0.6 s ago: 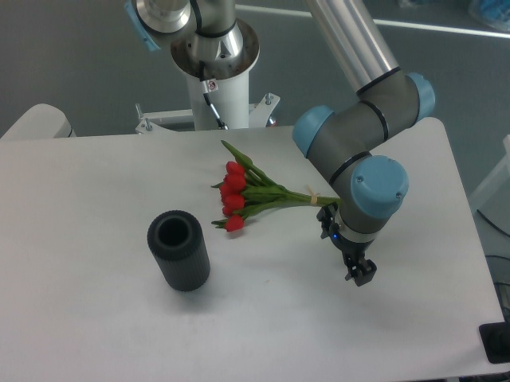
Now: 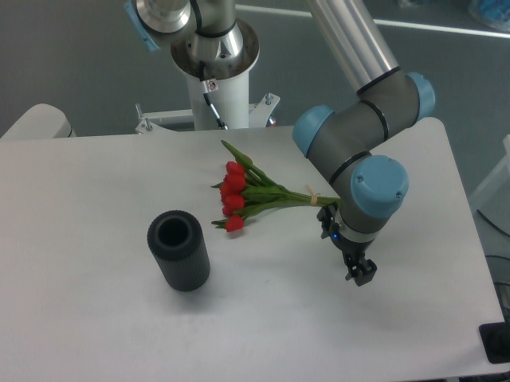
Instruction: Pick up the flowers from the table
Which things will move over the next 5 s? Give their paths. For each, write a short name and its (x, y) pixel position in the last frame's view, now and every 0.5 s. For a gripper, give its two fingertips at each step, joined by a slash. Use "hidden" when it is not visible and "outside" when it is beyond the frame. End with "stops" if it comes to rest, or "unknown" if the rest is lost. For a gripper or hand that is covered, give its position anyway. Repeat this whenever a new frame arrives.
bouquet of red tulips: (268, 196) (268, 196) (268, 196) (268, 196) (268, 196) (268, 196) (270, 194) (285, 201) (296, 220) (305, 246) (312, 270)
gripper: (350, 275)/(327, 237) (350, 273)/(327, 236) (350, 267)/(328, 230) (328, 225)/(317, 188) (302, 213)/(295, 177) (293, 207)/(288, 174) (290, 200)/(288, 188) (309, 205)/(307, 196) (327, 214)/(325, 206) (346, 236)/(343, 229) (342, 262)/(337, 255)

